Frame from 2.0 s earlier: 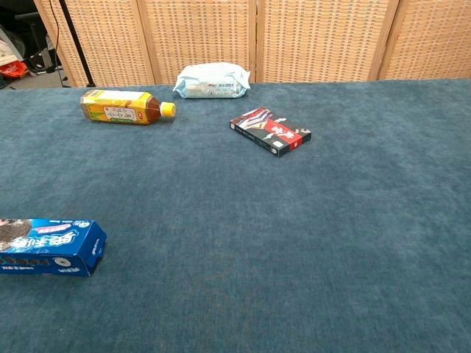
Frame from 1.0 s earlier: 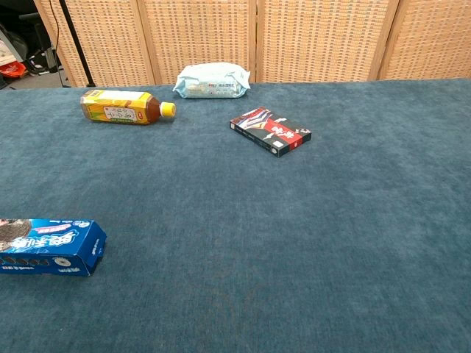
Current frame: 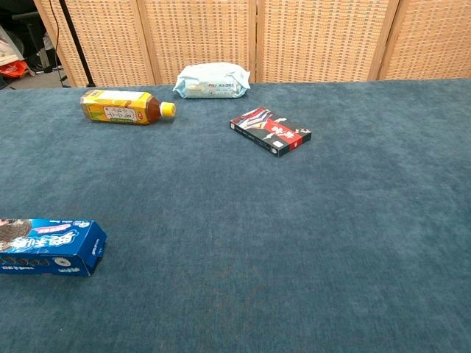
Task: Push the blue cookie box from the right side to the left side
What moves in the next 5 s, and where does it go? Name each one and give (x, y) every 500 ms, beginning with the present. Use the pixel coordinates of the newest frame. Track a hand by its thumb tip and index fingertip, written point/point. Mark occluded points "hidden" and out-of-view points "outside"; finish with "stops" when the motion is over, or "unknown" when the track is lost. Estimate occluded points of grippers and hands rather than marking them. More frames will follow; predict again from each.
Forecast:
blue chocolate chip cookie box: hidden (468, 222) (451, 202) (421, 185) (415, 182) (414, 182) (408, 183) (376, 190) (329, 197) (274, 206) (228, 217)
right robot hand: outside outside (470, 217)/(457, 137) (468, 197)/(423, 119) (470, 158)/(449, 87) outside (470, 167)/(458, 148) (462, 161)/(409, 150) (412, 164)/(354, 153) (354, 166)/(301, 156) (303, 174)/(254, 164)

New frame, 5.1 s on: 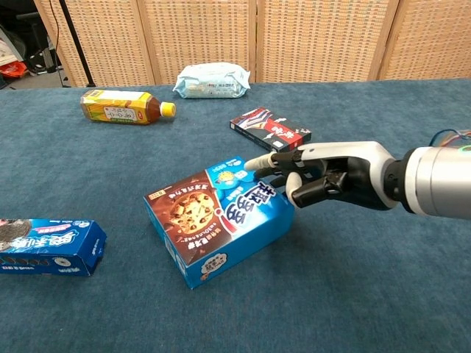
blue chocolate chip cookie box: (219, 219) (213, 221) (213, 221) (213, 221) (213, 221) (213, 221) (213, 221) (216, 199) (207, 179) (199, 174) (179, 163)
left robot hand: outside outside outside (11, 124)/(92, 0) (148, 184)/(242, 151) (231, 257)/(279, 264) (229, 280)/(251, 289) (209, 244)/(227, 251) (208, 207)/(227, 209) (196, 198)/(214, 196) (178, 189)/(195, 184)
right robot hand: (294, 176)/(245, 166) (313, 118)/(264, 100) (410, 109)/(411, 7) outside outside outside outside outside outside outside outside

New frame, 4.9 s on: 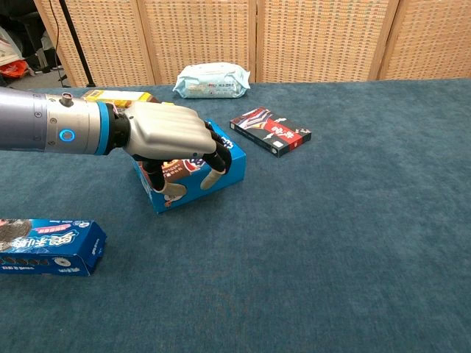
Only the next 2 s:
blue chocolate chip cookie box: (187, 165) (147, 157) (112, 154) (91, 151) (91, 151)
left robot hand: (185, 191)/(202, 187) (149, 181)/(165, 175) (98, 184)/(116, 177) (59, 188)/(77, 179) (13, 136)/(38, 115)

